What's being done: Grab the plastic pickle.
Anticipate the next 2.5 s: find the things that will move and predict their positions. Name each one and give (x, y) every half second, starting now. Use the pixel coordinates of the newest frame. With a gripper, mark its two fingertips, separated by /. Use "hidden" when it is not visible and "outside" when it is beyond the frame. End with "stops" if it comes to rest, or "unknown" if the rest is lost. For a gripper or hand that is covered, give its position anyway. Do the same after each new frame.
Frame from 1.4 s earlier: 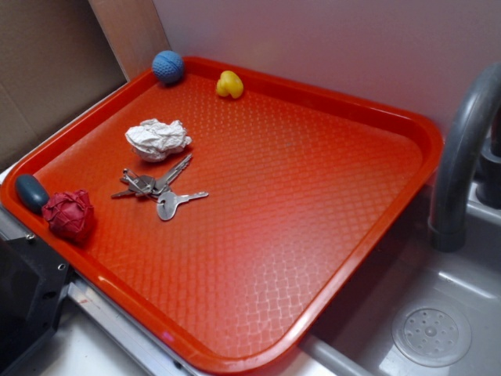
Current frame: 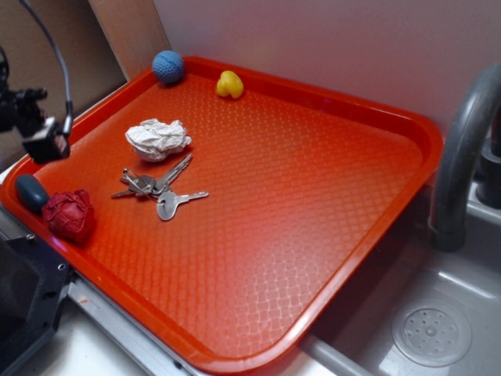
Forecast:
dark green plastic pickle: (32, 193) (36, 191) (40, 188) (60, 179) (59, 189) (55, 133)
robot's right gripper: outside/(51, 149) (9, 193)/(60, 182) (33, 188)/(83, 177) (52, 194)/(100, 181) (59, 194)/(93, 191) (76, 92)/(100, 101)

